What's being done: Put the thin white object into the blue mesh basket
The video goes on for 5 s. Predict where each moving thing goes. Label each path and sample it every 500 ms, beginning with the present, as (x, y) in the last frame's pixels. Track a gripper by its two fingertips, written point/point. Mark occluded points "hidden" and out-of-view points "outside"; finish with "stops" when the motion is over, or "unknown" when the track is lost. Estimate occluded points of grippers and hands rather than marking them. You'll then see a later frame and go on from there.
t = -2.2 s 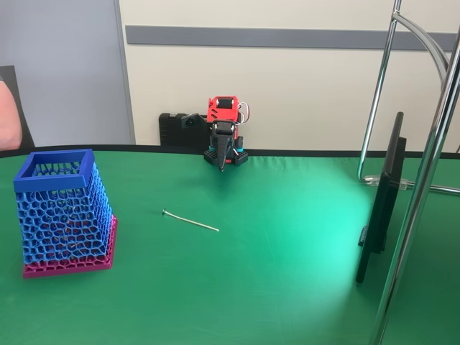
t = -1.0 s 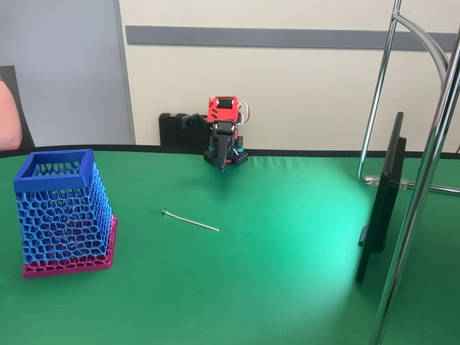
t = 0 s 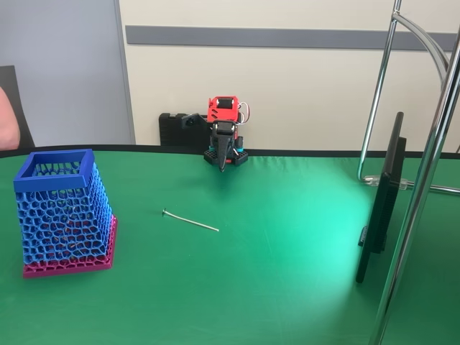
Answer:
gripper: (221, 173)/(221, 173) (222, 175)/(222, 175) (222, 176)/(222, 176) (223, 177)/(223, 177) (219, 172)/(219, 172) (213, 169)/(213, 169) (207, 168)/(207, 168) (201, 164)/(201, 164) (194, 172)/(194, 172) (188, 185)/(188, 185) (184, 190)/(184, 190)

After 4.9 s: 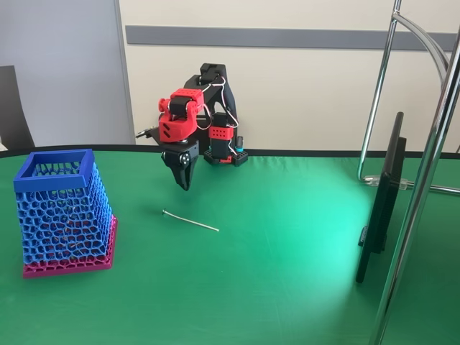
thin white candle wick: (190, 221) (190, 221) (190, 221) (190, 221) (190, 221) (190, 221) (190, 221) (192, 219) (198, 206) (206, 185) (174, 149)
gripper: (186, 190)/(186, 190) (178, 194)/(178, 194) (174, 198)/(173, 198) (174, 203)/(167, 208) (173, 208)/(167, 213) (173, 211)/(167, 216) (173, 212)/(167, 216) (171, 212)/(170, 212) (174, 209)/(173, 209) (182, 184)/(182, 184) (150, 140)/(150, 140)

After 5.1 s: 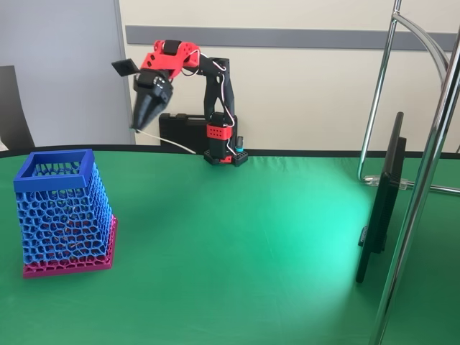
thin white candle wick: (165, 141) (112, 136) (78, 138) (67, 135) (60, 131) (61, 137) (69, 147) (62, 126) (90, 153) (118, 181) (143, 202)
gripper: (136, 133)/(136, 132) (83, 118)/(82, 117) (48, 122)/(48, 121) (42, 136)/(40, 133) (44, 139)/(21, 94) (44, 148)/(24, 113) (44, 140)/(44, 139) (47, 143)/(25, 105) (61, 128)/(41, 90) (126, 117)/(113, 84) (166, 126)/(158, 101)

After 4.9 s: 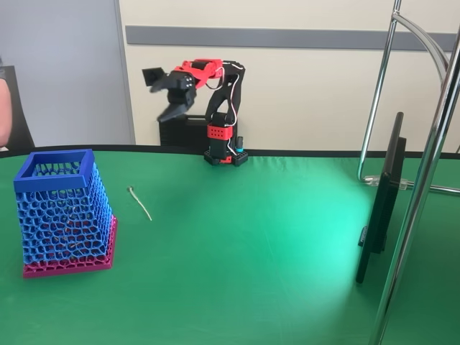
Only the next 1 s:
thin white candle wick: (140, 203) (153, 202) (164, 201)
gripper: (156, 122)/(146, 94) (193, 146)/(190, 128) (208, 165)/(208, 153)

